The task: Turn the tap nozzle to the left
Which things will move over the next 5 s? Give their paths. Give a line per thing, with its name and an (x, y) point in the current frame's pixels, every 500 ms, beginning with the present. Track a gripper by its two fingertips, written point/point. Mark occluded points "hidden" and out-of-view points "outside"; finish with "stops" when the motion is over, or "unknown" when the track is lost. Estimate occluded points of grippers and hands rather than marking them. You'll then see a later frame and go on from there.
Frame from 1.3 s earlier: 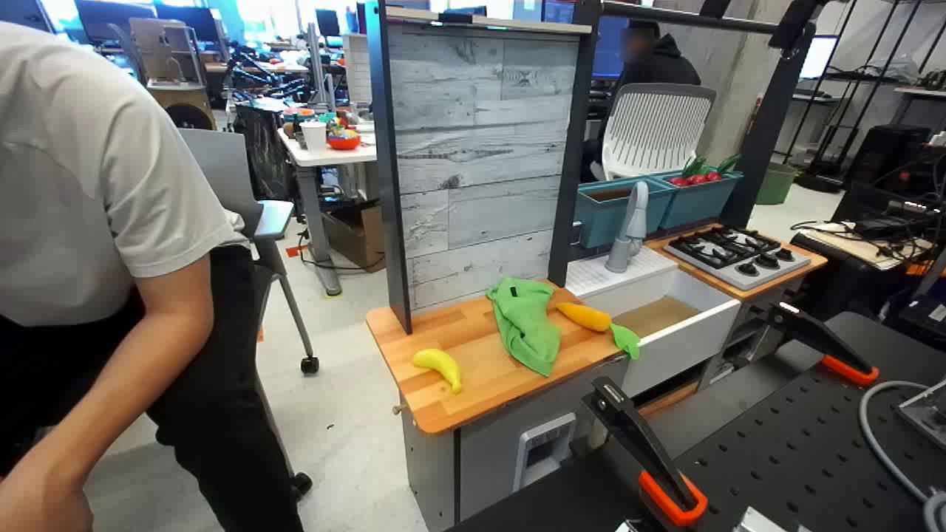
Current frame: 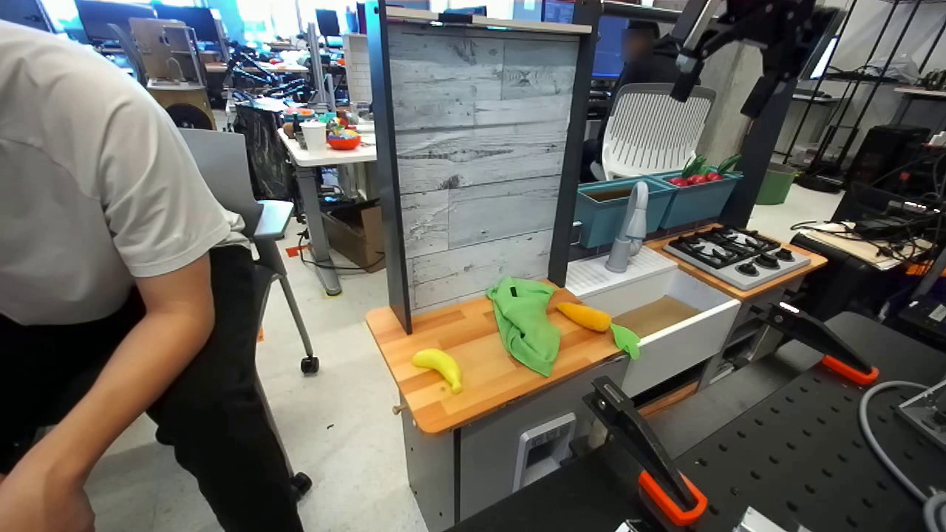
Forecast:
gripper: (746, 114)/(680, 101) (729, 160)/(668, 151) (714, 179)/(660, 169) (695, 198)/(646, 185) (672, 207)/(628, 192) (647, 214)/(625, 206) (633, 217)/(629, 215) (633, 216)/(621, 212) (648, 222)/(612, 210) (662, 226)/(626, 216) (647, 221)/(632, 217)

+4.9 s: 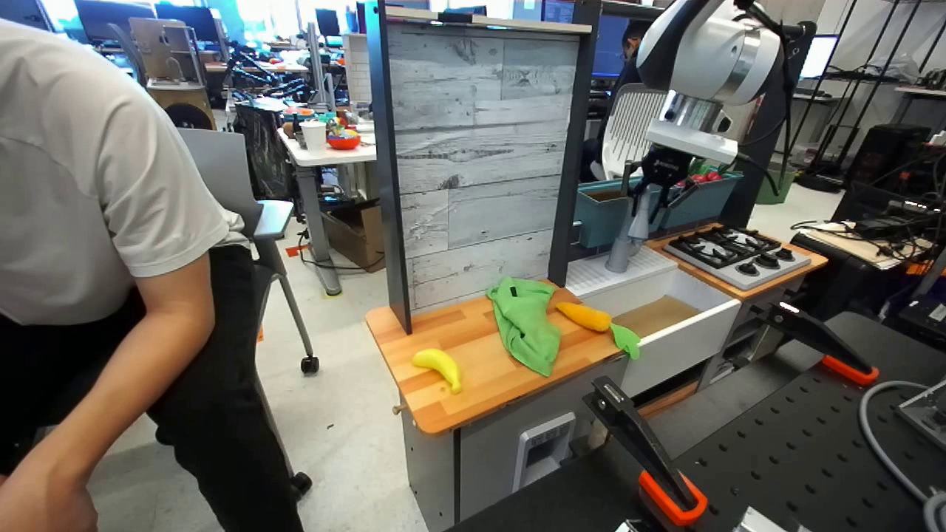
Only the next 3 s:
gripper: (649, 222)/(631, 217) (645, 221)/(630, 217) (634, 219)/(620, 214) (588, 200)/(575, 193) (596, 195)/(570, 179) (615, 205)/(576, 184) (650, 203)/(608, 183)

